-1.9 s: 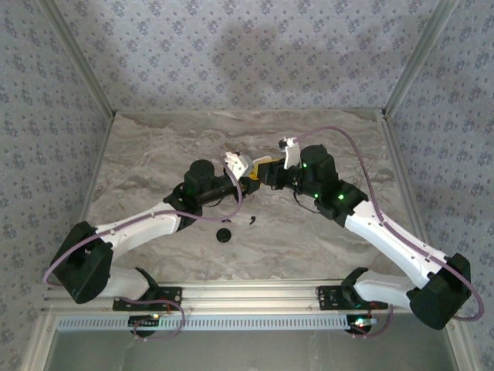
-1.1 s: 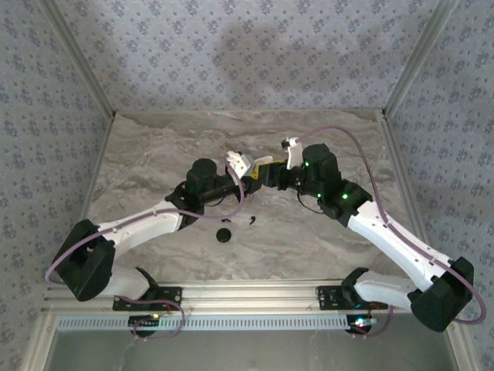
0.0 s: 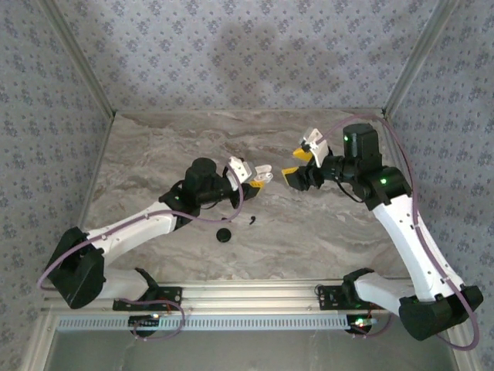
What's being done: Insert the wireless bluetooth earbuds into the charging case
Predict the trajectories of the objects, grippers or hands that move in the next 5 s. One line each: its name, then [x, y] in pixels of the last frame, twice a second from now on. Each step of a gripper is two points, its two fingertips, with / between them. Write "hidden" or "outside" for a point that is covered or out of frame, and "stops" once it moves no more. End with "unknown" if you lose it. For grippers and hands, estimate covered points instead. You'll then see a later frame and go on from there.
white charging case: [263, 174] [262, 176] [262, 175] [262, 178] [262, 178] [267, 172] [274, 164] [282, 167] [289, 178] [296, 185] [299, 189]
robot's left gripper: [260, 179]/[263, 183] [259, 181]/[262, 185] [259, 180]/[261, 184] [259, 180]/[261, 185] [258, 179]/[260, 184] [258, 178]/[260, 182] [268, 165]/[271, 168] [281, 166]/[285, 165] [286, 184]/[289, 182] [298, 188]/[301, 186] [299, 191]/[302, 189]
robot's right gripper: [283, 172]/[294, 156] [278, 188]/[280, 161] [267, 194]/[264, 168] [270, 192]/[267, 172] [277, 179]/[277, 164] [268, 182]/[267, 166] [291, 165]/[300, 155] [318, 166]/[330, 169] [324, 170]/[335, 175] stops

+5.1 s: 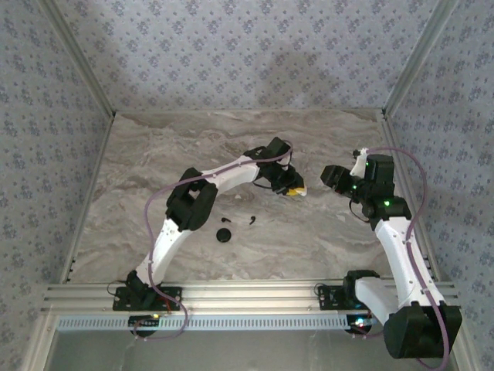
robot's left gripper: [299, 192]/[302, 190] [294, 195]/[300, 192] [287, 198]/[296, 194] [264, 184]/[276, 182] [216, 223]/[230, 221] [212, 231]/[228, 229] [215, 235]/[231, 233] [217, 236]/[233, 235] [217, 237]/[232, 235] [218, 235]/[231, 235] [223, 217]/[234, 221]
robot's right gripper: [323, 172]/[334, 177] [324, 171]/[335, 177] [323, 173]/[334, 179] [307, 177]/[319, 182] [292, 184]/[306, 188] [285, 180]/[299, 183] [284, 178]/[298, 181] [285, 177]/[299, 180] [286, 177]/[300, 180] [286, 179]/[299, 182] [285, 198]/[298, 198]

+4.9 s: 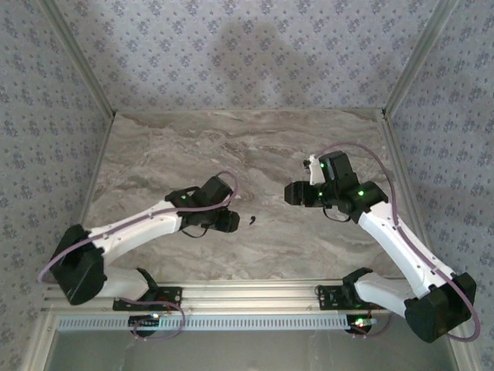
round black charging case: hidden [231, 211] [239, 212] [246, 210] hidden [253, 206] [266, 200] [271, 210] [265, 218] stops
robot's left gripper: [222, 220]/[234, 223] [228, 208]/[236, 216] [237, 204]/[244, 216] [243, 202]/[249, 214] [247, 202]/[253, 214] [248, 199]/[255, 215] [238, 183]/[250, 206] [251, 199]/[254, 219] [256, 209]/[256, 224] [258, 213]/[258, 224] [258, 216]/[258, 222]
robot's right gripper: [286, 195]/[299, 195] [282, 199]/[292, 199] [267, 198]/[274, 199] [255, 208]/[262, 209] [248, 209]/[255, 211] [250, 209]/[252, 209] [268, 202]/[270, 201] [274, 215]/[274, 211] [269, 222]/[269, 217] [266, 221]/[266, 216] [265, 224]/[264, 215]

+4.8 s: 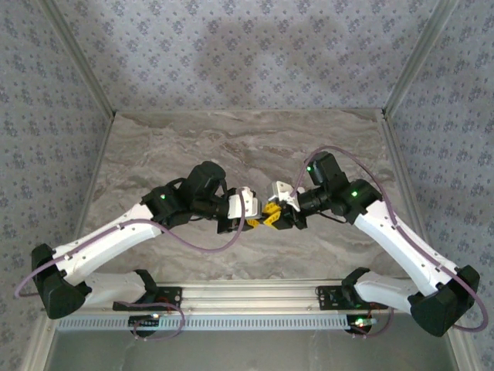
round black charging case: [262, 217] [267, 213] [272, 209] [272, 211] [273, 213] [270, 215] stops
robot's left gripper: [258, 216]/[258, 222] [262, 215]/[262, 220] [268, 209]/[269, 214] [268, 207]/[269, 216] [259, 207]/[261, 224] [262, 210]/[263, 223] [264, 215]/[264, 223] [263, 214]/[264, 224] [263, 212]/[264, 225] [263, 213]/[264, 226] [264, 216]/[264, 223]
robot's right gripper: [265, 222]/[264, 217] [276, 223]/[277, 206] [275, 218]/[275, 204] [276, 214]/[276, 209] [278, 216]/[278, 212] [273, 221]/[273, 217] [270, 220]/[270, 217] [271, 220]/[270, 216] [271, 220]/[270, 216] [271, 220]/[270, 216] [271, 221]/[271, 208]

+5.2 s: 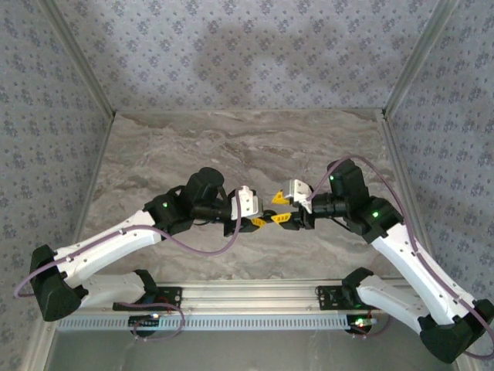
round black charging case: [268, 216] [268, 216] [267, 215] [268, 214] [268, 213] [268, 214] [267, 214] [268, 210] [268, 207] stops
robot's left gripper: [264, 216]/[265, 222] [265, 215]/[265, 222] [265, 214]/[265, 221] [265, 213]/[266, 220] [265, 213]/[266, 220] [265, 213]/[266, 220] [265, 212]/[266, 220] [263, 202]/[265, 220] [259, 197]/[263, 216] [261, 197]/[264, 214] [263, 203]/[265, 214]
robot's right gripper: [273, 217]/[273, 203] [276, 209]/[279, 194] [277, 214]/[277, 198] [272, 220]/[270, 206] [271, 219]/[270, 208] [271, 220]/[270, 208] [271, 220]/[270, 207] [272, 213]/[272, 208] [272, 209]/[272, 203] stops

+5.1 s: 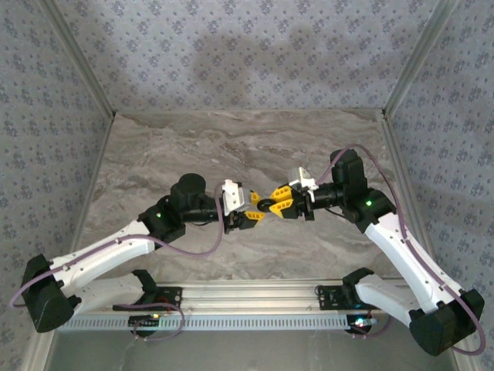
round black charging case: [266, 205] [266, 206] [266, 206] [266, 206] [264, 203] [259, 197] [235, 188] [219, 184] [215, 185] [211, 184] [211, 184]
robot's left gripper: [263, 203]/[265, 214] [263, 203]/[265, 214] [264, 207]/[265, 213] [263, 206]/[264, 211] [264, 206]/[264, 212] [256, 199]/[258, 204] [232, 191]/[235, 194] [219, 187]/[222, 189] [215, 188]/[218, 190] [211, 187]/[214, 189] [210, 187]/[213, 188]
robot's right gripper: [271, 208]/[270, 201] [270, 210]/[269, 204] [270, 211]/[269, 204] [271, 206]/[273, 191] [272, 199]/[275, 184] [274, 194]/[280, 177] [279, 182]/[291, 182] [274, 206]/[288, 212] [263, 213]/[273, 218] [252, 215]/[261, 219] [248, 215]/[255, 219]

